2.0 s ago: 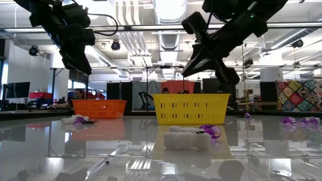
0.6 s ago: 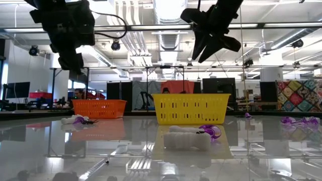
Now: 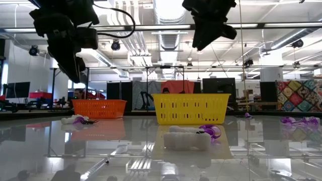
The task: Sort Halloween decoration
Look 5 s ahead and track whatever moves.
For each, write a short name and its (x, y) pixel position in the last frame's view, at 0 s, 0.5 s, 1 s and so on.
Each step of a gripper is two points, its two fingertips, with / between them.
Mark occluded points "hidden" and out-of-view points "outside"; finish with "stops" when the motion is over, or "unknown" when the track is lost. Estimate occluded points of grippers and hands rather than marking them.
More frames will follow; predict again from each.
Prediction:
white plastic vampire fangs: (80, 119) (80, 119) (80, 119) (81, 118) (87, 113) (108, 97) (119, 107) (131, 116) stops
robot's left gripper: (78, 83)/(76, 79) (82, 101)/(81, 98) (81, 117)/(79, 115) (79, 123)/(78, 122) (80, 119)/(80, 119) (117, 89)/(117, 89) (133, 78)/(133, 78) (130, 81)/(130, 80) (130, 109)/(130, 108) (131, 120)/(132, 119) (131, 121)/(132, 121)
robot's right gripper: (194, 48)/(198, 50) (196, 44)/(200, 46) (203, 46)/(206, 48) (204, 47)/(207, 49) (204, 47)/(207, 49) (204, 47)/(207, 49) (204, 48)/(207, 49) (204, 48)/(207, 49) (207, 49)/(210, 50) stops

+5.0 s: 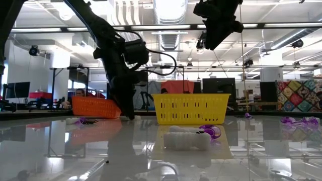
white plastic vampire fangs: (130, 118) (131, 114) (144, 98) (157, 83) (164, 85) (168, 92) hidden hidden hidden hidden hidden
robot's left gripper: (131, 121)/(132, 121) (131, 117)/(131, 117) (140, 99)/(140, 99) (158, 81)/(158, 81) (164, 86)/(164, 86) (165, 93)/(166, 92) (164, 80)/(163, 79) (149, 59)/(149, 57) (141, 45)/(140, 43) (139, 46)/(138, 44) (137, 47)/(137, 45)
robot's right gripper: (208, 49)/(211, 50) (208, 49)/(211, 50) (207, 49)/(211, 50) (207, 49)/(211, 50) (207, 49)/(211, 50) (207, 49)/(211, 50) (213, 51)/(217, 52) (239, 72)/(244, 71) (244, 96)/(249, 95) (234, 106)/(239, 106) (234, 119)/(242, 119)

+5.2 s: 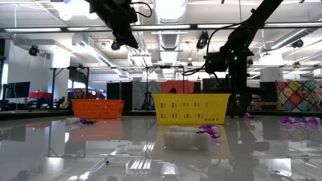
black toy spider: (240, 116) (240, 115) (231, 108) (216, 95) (201, 83) (199, 97) (197, 111) (196, 119) stops
robot's left gripper: (137, 47)/(136, 45) (135, 48)/(134, 46) (127, 50)/(126, 47) (124, 51)/(123, 49) (123, 52)/(122, 50) (119, 53)/(118, 50) (113, 54)/(112, 51) (91, 64)/(89, 60) (75, 75)/(75, 70) (66, 89)/(67, 85) (76, 99)/(80, 95)
robot's right gripper: (238, 123)/(245, 122) (241, 121)/(242, 121) (228, 101)/(228, 101) (207, 86)/(207, 86) (201, 82)/(201, 82) (202, 97)/(204, 98) (189, 87)/(196, 91) (180, 65)/(186, 68) (180, 61)/(186, 64) (184, 61)/(190, 64) (184, 61)/(190, 64)

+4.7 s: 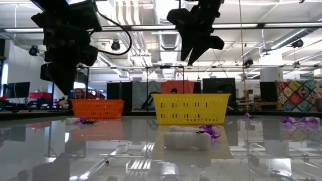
white plastic vampire fangs: (73, 121) (73, 121) (73, 121) (70, 121) (66, 115) (80, 95) (115, 77) (133, 71) (145, 72) (157, 80) (167, 83)
robot's left gripper: (67, 94)/(70, 90) (75, 107)/(78, 103) (70, 118)/(74, 116) (66, 127)/(69, 126) (65, 123)/(65, 123) (86, 92)/(86, 92) (115, 78)/(115, 78) (135, 71)/(135, 71) (147, 69)/(147, 69) (158, 80)/(158, 79) (169, 81)/(169, 81)
robot's right gripper: (183, 61)/(189, 64) (190, 63)/(196, 66) (195, 64)/(200, 66) stops

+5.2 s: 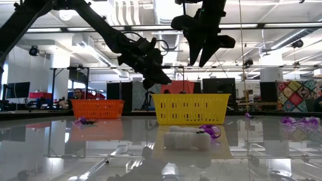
purple plastic ring: (300, 122) (300, 122) (300, 122) (300, 122) (300, 122) (300, 122) (300, 122) (293, 115) (274, 100) (255, 84) (221, 68)
robot's left gripper: (170, 82)/(170, 82) (169, 85)/(169, 82) (159, 82)/(159, 78) (141, 68)/(140, 62) (125, 53)/(124, 47) (115, 40)/(114, 32) (115, 37)/(114, 29) (119, 33)/(118, 24) (119, 33)/(119, 24) (116, 43)/(116, 36) (110, 55)/(111, 53)
robot's right gripper: (193, 65)/(200, 67) (193, 65)/(200, 67) (204, 67)/(211, 68) (254, 61)/(261, 58) (292, 72)/(300, 69) (301, 108)/(306, 106) (306, 121)/(309, 118) (307, 128)/(309, 126) (308, 124)/(309, 123) (276, 92)/(277, 93) (215, 63)/(216, 64)

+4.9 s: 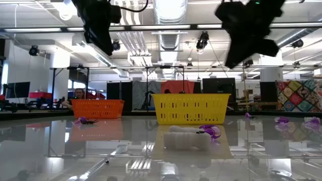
purple plastic ring: (230, 69) (183, 62) (146, 72) (123, 78) (116, 88) hidden hidden hidden hidden hidden hidden
robot's left gripper: (110, 55)/(111, 52) (105, 61)/(106, 59) (99, 66)/(101, 65) (95, 68)/(97, 67) (94, 69)/(95, 69) (93, 70)/(95, 70) (93, 70)/(94, 70) (91, 71)/(92, 70) stops
robot's right gripper: (226, 67)/(227, 67) (181, 62)/(182, 63) (145, 72)/(146, 73) (122, 76)/(123, 77) (113, 87)/(114, 87) (113, 97)/(114, 98) (115, 92)/(121, 96) (167, 80)/(173, 81) (200, 72)/(205, 72) (236, 95)/(242, 94) (245, 114)/(252, 112)

